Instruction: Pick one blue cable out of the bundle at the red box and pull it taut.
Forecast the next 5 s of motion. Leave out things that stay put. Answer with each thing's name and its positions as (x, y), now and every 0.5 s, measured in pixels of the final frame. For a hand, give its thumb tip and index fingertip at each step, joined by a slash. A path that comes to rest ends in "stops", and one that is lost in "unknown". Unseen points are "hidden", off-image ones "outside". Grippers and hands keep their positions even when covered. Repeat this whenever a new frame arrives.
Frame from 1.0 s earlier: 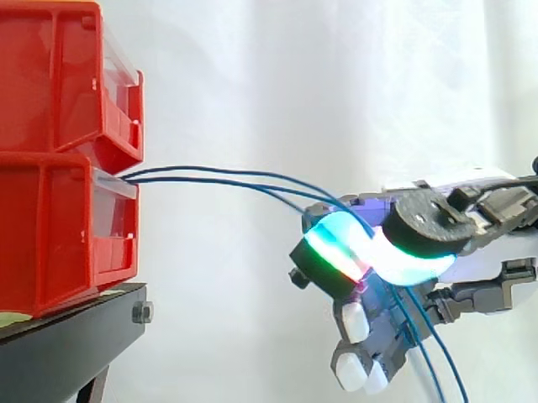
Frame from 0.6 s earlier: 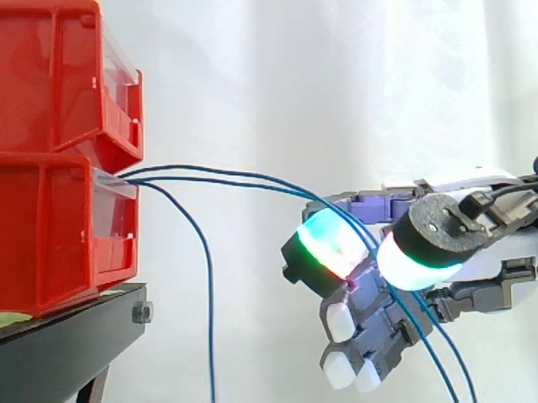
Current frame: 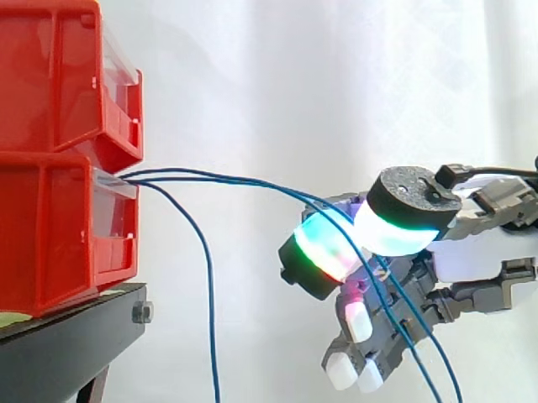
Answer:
blue cable: (335, 208) (331, 207) (330, 209) (330, 214) (326, 218) (321, 221) (318, 221) (327, 229) (343, 207) (358, 215) (363, 218)
blue cable: (323, 213) (268, 244) (231, 261) (221, 258) (216, 256) (216, 257) (216, 257) (217, 257) (212, 256) (211, 251) (208, 253)
robot hand with glowing fingertips: (377, 233)/(333, 238) (368, 223)/(334, 242) (364, 220)/(335, 246) (367, 230)/(335, 248) (361, 225)/(333, 251) (352, 214)/(330, 254) (355, 223)/(329, 255) (359, 231)/(335, 257) (361, 204)/(338, 228) (386, 212)/(366, 237) (393, 215)/(374, 241)

